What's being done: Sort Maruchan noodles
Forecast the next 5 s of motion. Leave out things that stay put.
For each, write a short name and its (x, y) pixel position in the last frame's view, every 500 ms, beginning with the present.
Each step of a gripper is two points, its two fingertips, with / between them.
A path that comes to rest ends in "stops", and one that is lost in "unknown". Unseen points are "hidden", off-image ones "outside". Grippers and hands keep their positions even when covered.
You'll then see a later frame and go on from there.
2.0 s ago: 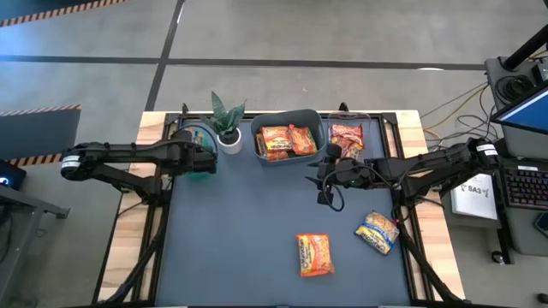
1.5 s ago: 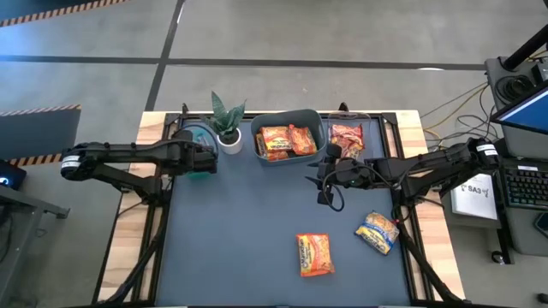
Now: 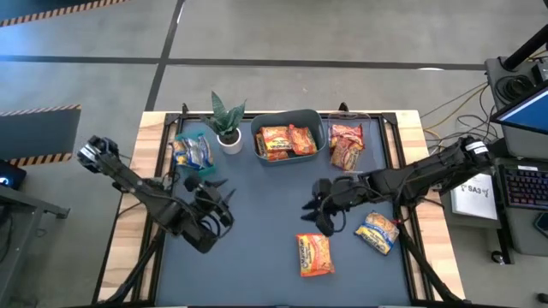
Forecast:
orange noodle packet: (315, 254) (315, 254) (315, 254) (313, 250) (309, 244) (305, 238) (305, 238) (303, 238) (300, 239) stops
robot's left gripper: (228, 179)/(234, 187) (241, 198)/(246, 206) (245, 200)/(248, 209) (242, 216)/(243, 226) (242, 214)/(244, 223) (243, 212)/(244, 222) (247, 217)/(248, 227) (247, 217)/(248, 227) (247, 217)/(248, 227) (247, 217)/(248, 227) (262, 237)/(260, 245)
robot's right gripper: (301, 216)/(302, 207) (323, 244)/(326, 237) (341, 281)/(343, 276) (329, 278)/(329, 278) (323, 270)/(323, 270) (300, 232)/(300, 232) (324, 232)/(324, 232) (301, 248)/(301, 247) (320, 228)/(320, 228) (303, 246)/(303, 246) (312, 239)/(312, 239)

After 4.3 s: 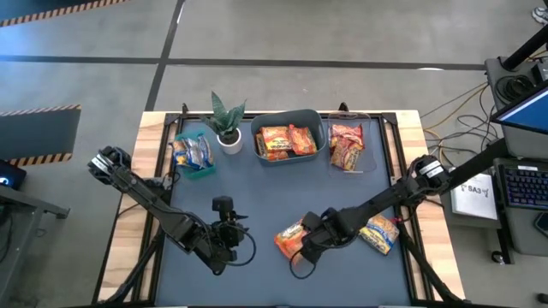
robot's left gripper: (247, 217)/(248, 227) (252, 225)/(252, 235) (274, 244)/(273, 247) (279, 241)/(279, 241) (278, 247)/(278, 247) (278, 244)/(278, 244) stops

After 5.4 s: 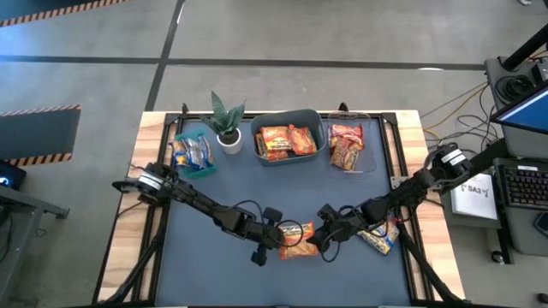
orange noodle packet: (296, 240) (296, 241) (296, 241) (296, 242) (296, 242) (296, 243) (294, 235) (292, 202) (297, 159) (287, 138) (279, 137)
robot's left gripper: (280, 242)/(280, 242) (280, 242)/(280, 242) (280, 242)/(280, 242) (279, 241)/(279, 241) (274, 236)/(273, 241) (268, 238)/(267, 243) (252, 233)/(252, 239) (248, 233)/(248, 238) (244, 217)/(244, 222) (232, 198)/(232, 204) (230, 197)/(230, 203)
robot's right gripper: (307, 242)/(314, 234) (299, 247)/(304, 240) (300, 248)/(304, 242) (300, 248)/(304, 242) (300, 248)/(304, 242) (300, 248)/(302, 245) (299, 243)/(301, 240) (297, 211)/(299, 209) (301, 164)/(305, 161) (286, 140)/(290, 138) (276, 137)/(280, 135)

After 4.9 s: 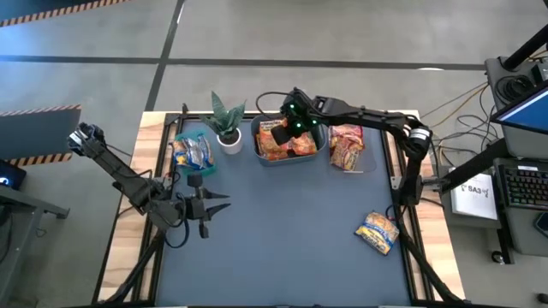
robot's right gripper: (276, 138)/(280, 136) (276, 136)/(282, 134) (284, 129)/(290, 126) (285, 131)/(290, 128) (282, 137)/(284, 136) (275, 136)/(277, 134) (284, 152)/(285, 150) (309, 204)/(311, 201) (346, 232)/(348, 230) (378, 226)/(380, 224) (360, 235)/(362, 233)

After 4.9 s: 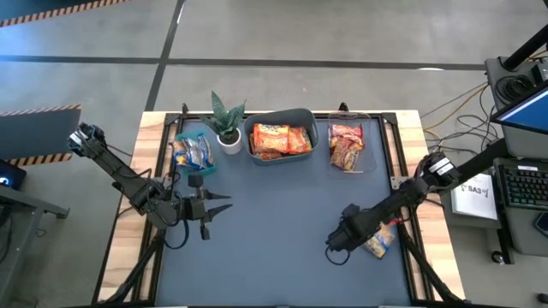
blue and yellow noodle packet: (374, 237) (365, 238) (355, 238) (324, 239) (286, 239) (285, 239) (285, 239) (285, 239) (284, 239) (279, 237) (269, 232)
robot's left gripper: (231, 198)/(232, 203) (231, 198)/(232, 204) (232, 198)/(232, 204) (232, 198)/(232, 204) (232, 198)/(233, 204) (242, 220)/(243, 226) (257, 234)/(257, 239) (258, 234)/(259, 239) (263, 236)/(264, 241) (267, 242)/(267, 248) (262, 247)/(263, 252)
robot's right gripper: (368, 233)/(370, 231) (327, 235)/(330, 233) (352, 239)/(354, 237) (326, 252)/(328, 250) (298, 240)/(299, 238) (311, 233)/(312, 230) (305, 234)/(307, 229) (300, 238)/(302, 225) (308, 238)/(308, 229) (293, 246)/(292, 241) (289, 217)/(289, 212)

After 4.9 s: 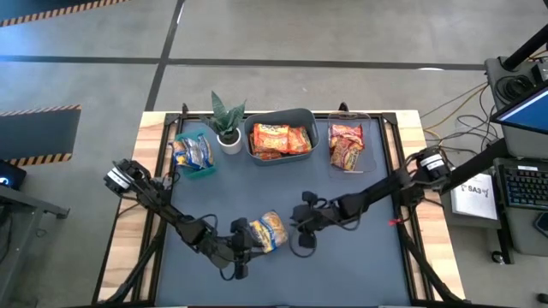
robot's left gripper: (264, 248)/(264, 253) (252, 240)/(253, 245) (253, 216)/(255, 220) (257, 222)/(258, 226) (258, 244)/(258, 249) (255, 242)/(256, 247) (251, 227)/(252, 230) (248, 239)/(250, 243) (247, 232)/(253, 240) (250, 232)/(256, 239) (252, 232)/(258, 240)
robot's right gripper: (289, 226)/(289, 221) (285, 212)/(286, 207) (288, 219)/(289, 214) (291, 216)/(292, 211) (280, 211)/(282, 206) (282, 223)/(283, 218) (284, 232)/(285, 227) stops

